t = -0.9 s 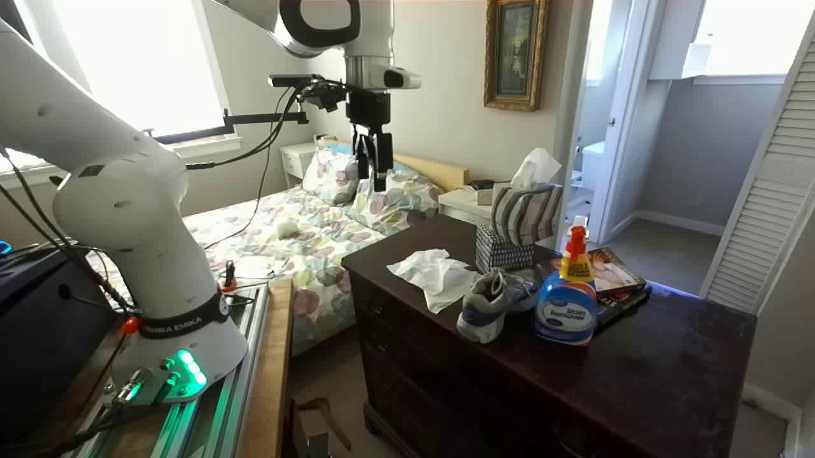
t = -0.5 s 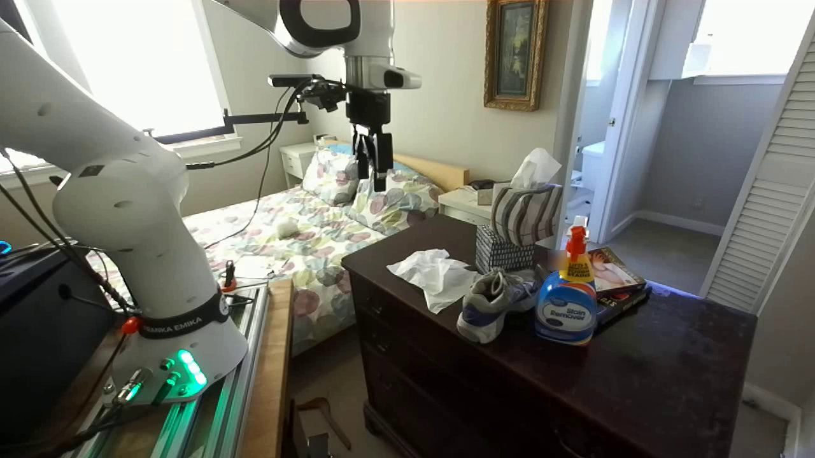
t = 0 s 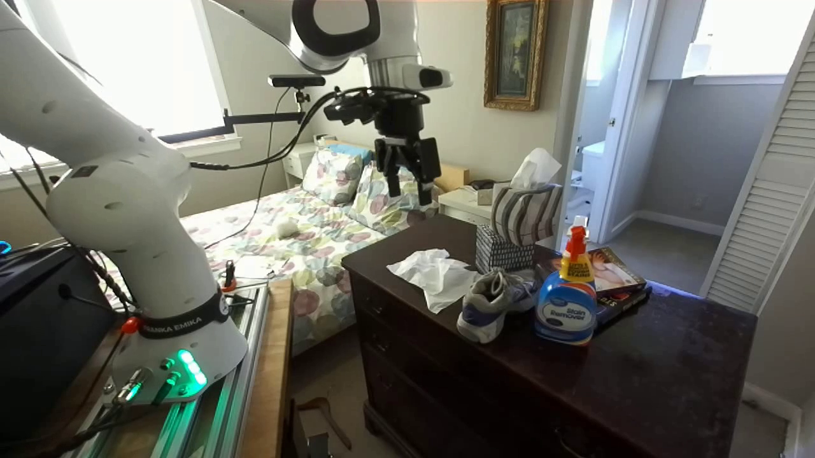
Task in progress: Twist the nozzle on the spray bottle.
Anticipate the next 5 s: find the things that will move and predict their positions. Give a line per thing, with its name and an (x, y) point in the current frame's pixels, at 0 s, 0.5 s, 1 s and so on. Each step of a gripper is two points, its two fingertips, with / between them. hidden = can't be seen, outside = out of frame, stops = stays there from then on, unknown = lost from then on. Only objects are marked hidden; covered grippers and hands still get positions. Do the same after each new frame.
gripper: (426, 204)/(398, 197) (512, 224)/(462, 219) (576, 215)/(519, 215) (593, 217)/(534, 220) (620, 217)/(560, 237) (624, 203)/(569, 228) (621, 206)/(567, 230) (609, 214)/(558, 234) (600, 226)/(570, 236) (581, 230)/(574, 232) (587, 228)/(560, 238)

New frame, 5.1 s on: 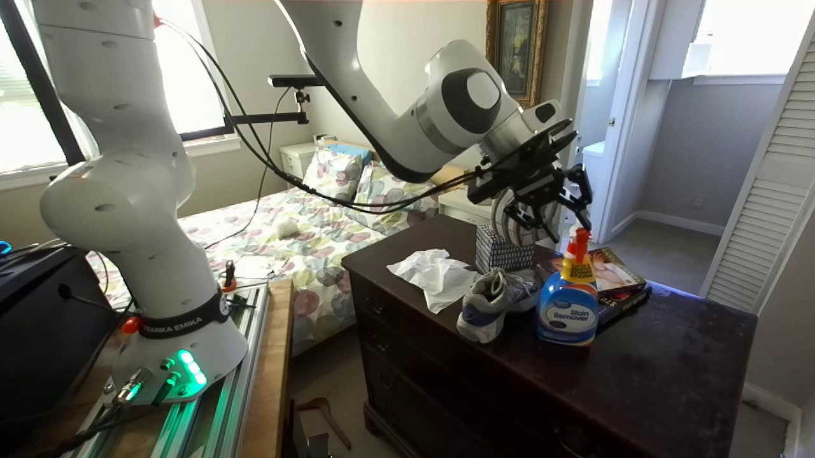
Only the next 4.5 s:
blue spray bottle with red nozzle: (569, 291) (569, 291) (569, 291) (567, 290) (562, 287) (556, 285) stops
gripper: (588, 228)/(559, 239) (596, 230)/(576, 240) (589, 233)/(567, 243) (585, 236)/(575, 240) (578, 228)/(568, 232) (564, 230)/(554, 230) (555, 243)/(545, 240) (551, 238)/(541, 234) (554, 234)/(530, 227) (558, 184)/(508, 177)

